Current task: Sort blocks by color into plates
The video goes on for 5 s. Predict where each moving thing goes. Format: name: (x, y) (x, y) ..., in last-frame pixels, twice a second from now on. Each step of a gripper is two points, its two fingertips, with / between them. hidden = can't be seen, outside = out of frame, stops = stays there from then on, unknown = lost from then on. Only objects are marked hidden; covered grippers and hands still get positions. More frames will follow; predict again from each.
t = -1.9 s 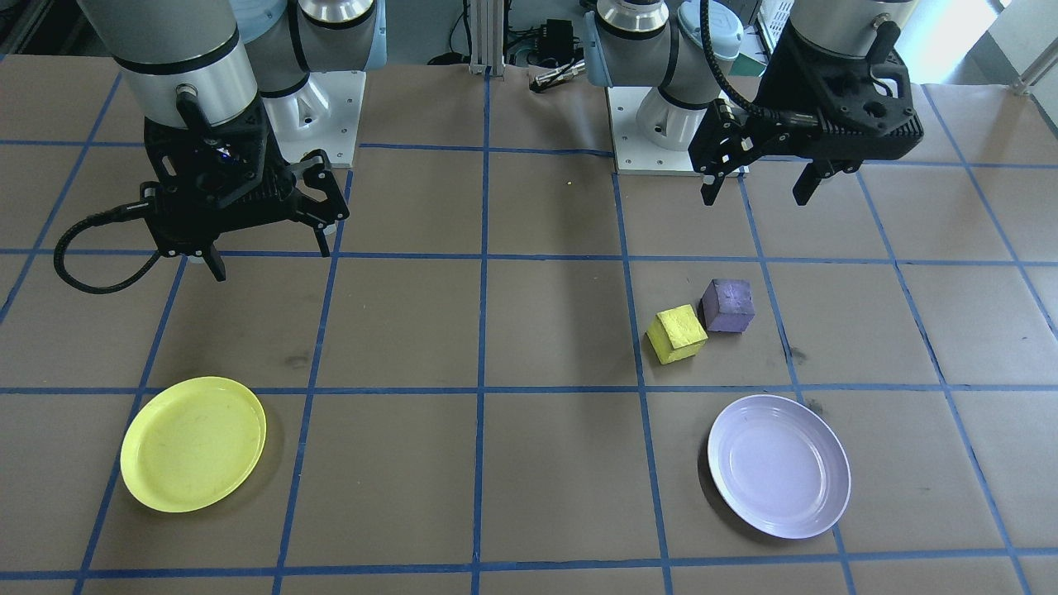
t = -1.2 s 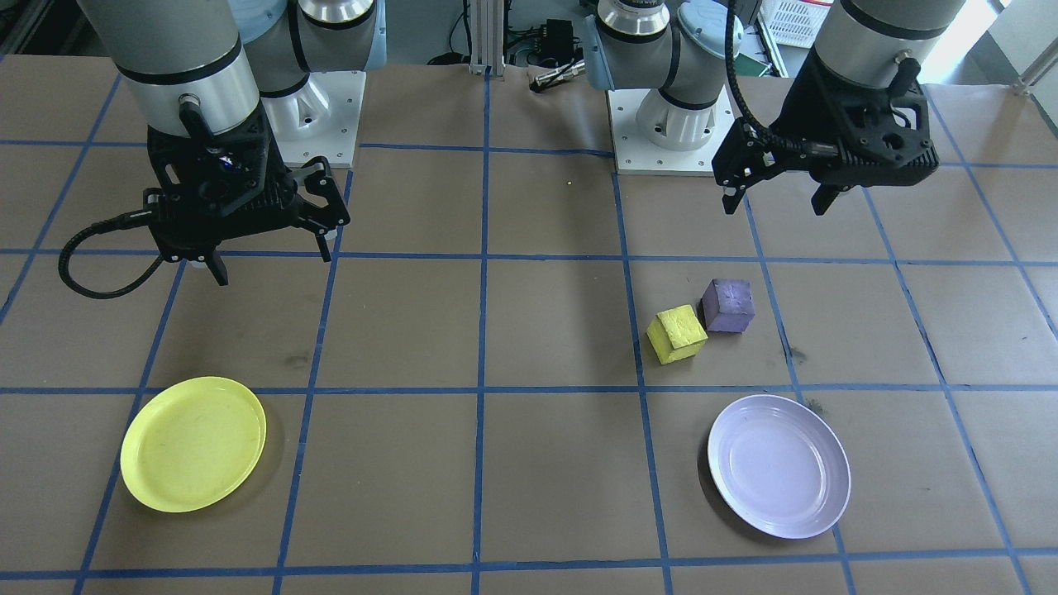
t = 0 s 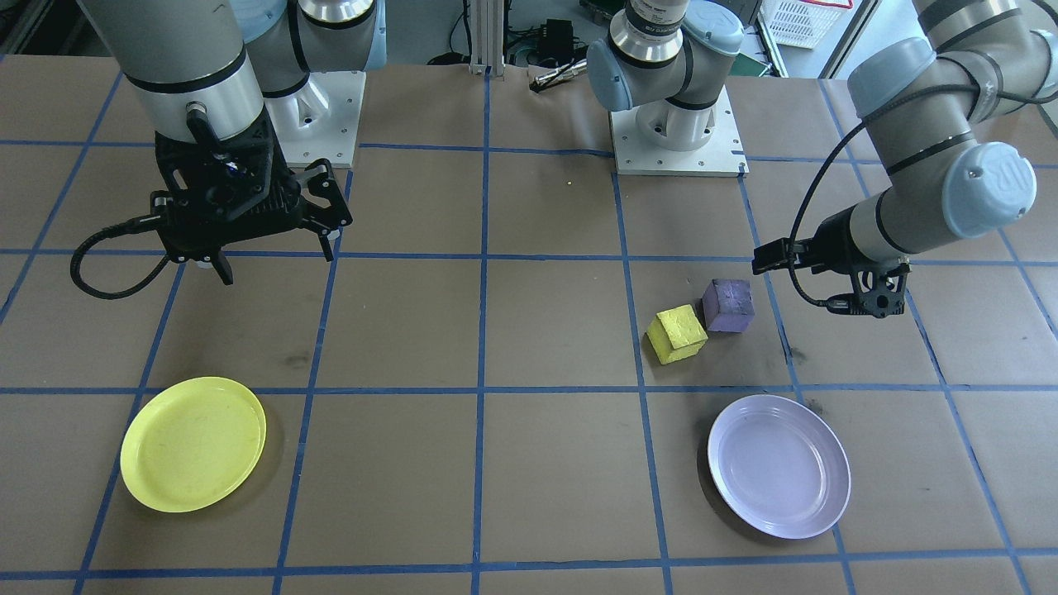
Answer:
purple block: (727, 306) (727, 306) (727, 306) (727, 306) (728, 307) (729, 308) (734, 309) (756, 309) (787, 327) (845, 400) (826, 431)
robot's left gripper: (813, 268)/(758, 269) (790, 277)/(739, 279) (766, 285)/(713, 282) (756, 300)/(704, 292) (759, 304)/(707, 295) (746, 308)/(721, 304) (739, 308)/(726, 305) (739, 302)/(735, 301) (803, 319)/(798, 318) (859, 401)/(853, 400) (836, 444)/(829, 445)

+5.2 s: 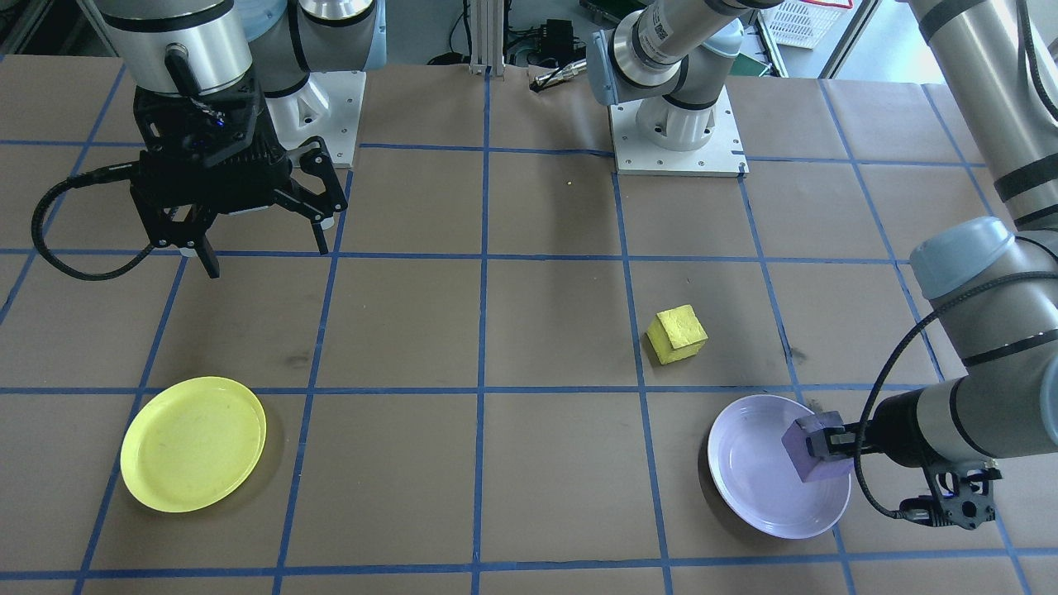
purple block: (817, 446) (804, 446) (792, 446) stops
robot's left gripper: (830, 447)/(823, 447) (822, 442)/(795, 444) (829, 436)/(773, 438) (826, 431)/(767, 434) (785, 373)/(729, 385) (747, 335)/(695, 350) (712, 341)/(659, 352) (712, 343)/(657, 347) (715, 343)/(662, 349) (707, 335)/(656, 345) (676, 335)/(672, 336)
robot's right gripper: (320, 248)/(220, 270) (323, 249)/(224, 271) (323, 250)/(225, 272) (325, 252)/(226, 274) (325, 252)/(227, 274) (326, 240)/(229, 262) stops

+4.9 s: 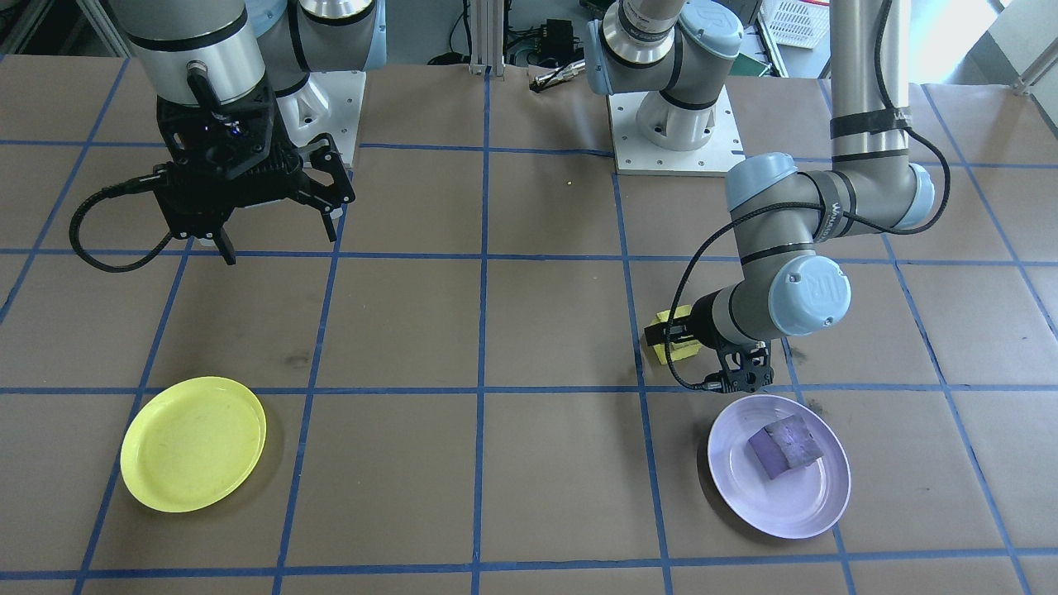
yellow block: (676, 334) (614, 324) (553, 315) (491, 306) (463, 311) (434, 315) (413, 319) stops
robot's left gripper: (680, 335)/(667, 337) (677, 336)/(674, 336) (599, 318)/(597, 318) (493, 301)/(487, 300) (433, 293)/(427, 291) (438, 306)/(395, 300) (438, 316)/(379, 307) (445, 315)/(383, 304) (552, 319)/(485, 305) (710, 254)/(633, 249) (755, 192)/(671, 189)
robot's right gripper: (329, 235)/(236, 257) (329, 236)/(236, 257) (323, 238)/(230, 258) (283, 248)/(187, 265) (258, 251)/(161, 267) (250, 252)/(155, 268) (253, 251)/(159, 267) (261, 245)/(171, 262) (271, 244)/(184, 254) (312, 246)/(232, 249) (388, 257)/(315, 257)

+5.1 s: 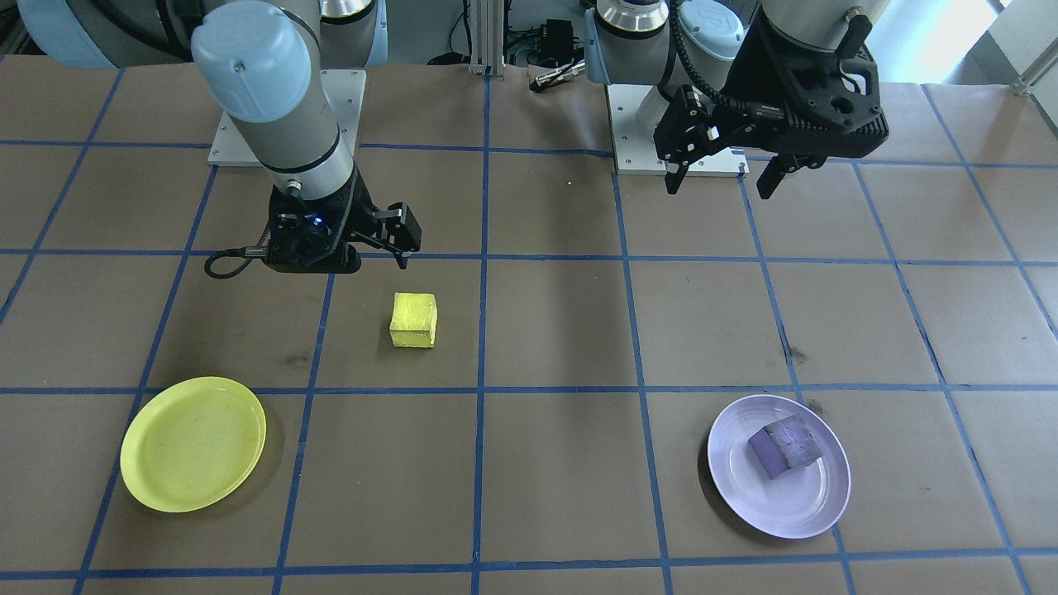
yellow block: (413, 319) (413, 319) (413, 319) (413, 321) (413, 323) (388, 335) (355, 350) (292, 379) (219, 413) (182, 433) (182, 440)
robot's left gripper: (759, 191)/(674, 187) (768, 182)/(679, 177) (775, 173)/(683, 167) (775, 169)/(683, 163) (771, 168)/(679, 162) (764, 162)/(675, 156) stops
robot's right gripper: (403, 264)/(333, 264) (445, 291)/(383, 284) (448, 311)/(389, 306) (444, 313)/(384, 311) (419, 317)/(413, 317) (415, 318)/(415, 318) (379, 334)/(379, 334) (230, 376)/(230, 376) (213, 404)/(163, 409) (218, 413)/(144, 421) (206, 381)/(127, 389)

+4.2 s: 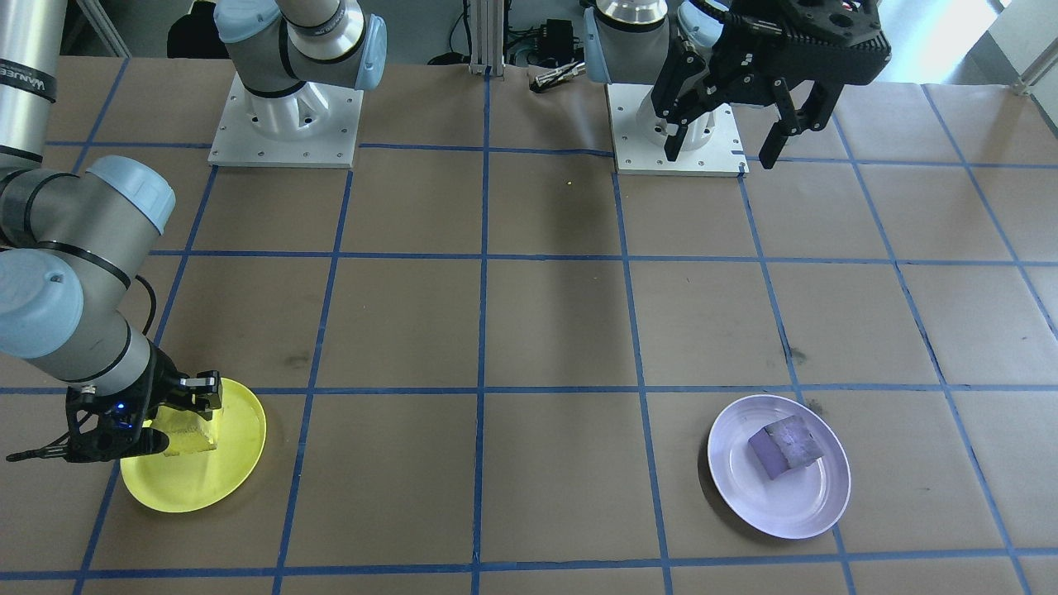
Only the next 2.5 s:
robot's right gripper: (224, 409)/(151, 418) (211, 407)/(135, 415) (214, 325)/(132, 329) (295, 225)/(210, 226) (311, 209)/(226, 210) (309, 202)/(224, 203)

